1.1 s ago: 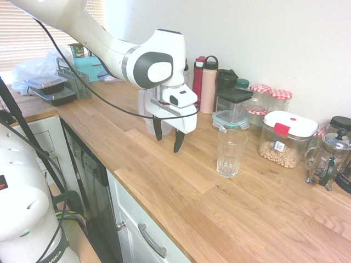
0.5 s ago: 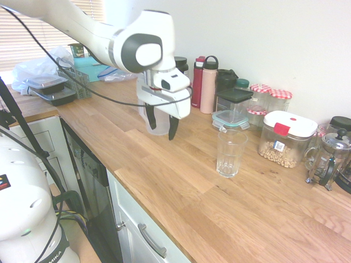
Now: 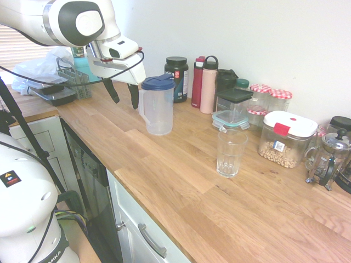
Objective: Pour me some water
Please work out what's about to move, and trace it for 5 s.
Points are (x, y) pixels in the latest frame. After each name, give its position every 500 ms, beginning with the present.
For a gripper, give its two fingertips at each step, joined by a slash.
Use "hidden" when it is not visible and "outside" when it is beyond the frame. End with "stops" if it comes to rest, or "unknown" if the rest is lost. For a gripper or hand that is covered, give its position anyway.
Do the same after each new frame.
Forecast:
clear plastic pitcher with blue lid: (157, 105) (157, 105) (157, 105) (156, 104) (153, 103) (151, 103) (155, 133) (206, 157) (239, 158) (249, 163) (251, 157)
gripper: (137, 105)/(120, 100) (155, 106)/(139, 101) (154, 105)/(140, 100) (149, 104)/(142, 102) (146, 103)/(144, 102) (137, 98)/(135, 97) (147, 123)/(144, 123) (192, 165)/(186, 164) (238, 141)/(233, 141) (242, 135)/(237, 135) (246, 119)/(242, 120)

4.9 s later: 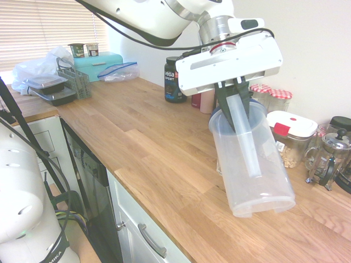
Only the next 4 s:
clear plastic pitcher with blue lid: (251, 158) (251, 152) (247, 148) (193, 132) (151, 116) (134, 88) (147, 100) (149, 101) (150, 104)
gripper: (245, 121)/(240, 122) (245, 120)/(240, 121) (248, 117)/(244, 118) (211, 115)/(207, 115) (131, 102)/(127, 102) (122, 84)/(120, 84) (136, 98)/(134, 97) (139, 100)/(137, 99) (142, 101)/(138, 99)

